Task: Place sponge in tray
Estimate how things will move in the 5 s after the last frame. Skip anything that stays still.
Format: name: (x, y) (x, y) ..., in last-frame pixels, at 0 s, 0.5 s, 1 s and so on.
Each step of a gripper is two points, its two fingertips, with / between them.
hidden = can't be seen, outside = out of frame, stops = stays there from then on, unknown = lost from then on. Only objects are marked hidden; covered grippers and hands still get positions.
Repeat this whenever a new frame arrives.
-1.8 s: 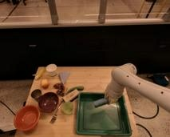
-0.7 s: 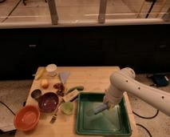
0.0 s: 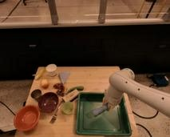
blue-gray sponge: (101, 110) (101, 111) (101, 112) (101, 113) (102, 113) (102, 114) (102, 114) (102, 115) (103, 115) stops
robot's right gripper: (108, 111)/(105, 108) (108, 112)/(104, 108) (108, 113)/(104, 109) (109, 113)/(103, 108) (109, 114)/(103, 109) (109, 114)/(103, 109) (109, 114)/(102, 110) (109, 114)/(102, 110) stops

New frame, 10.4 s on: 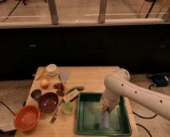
robot's right gripper: (110, 114)/(101, 114) (110, 113)/(101, 114) (110, 113)/(101, 114) (110, 113)/(101, 114) (114, 112)/(97, 114) (115, 111)/(95, 113) stops

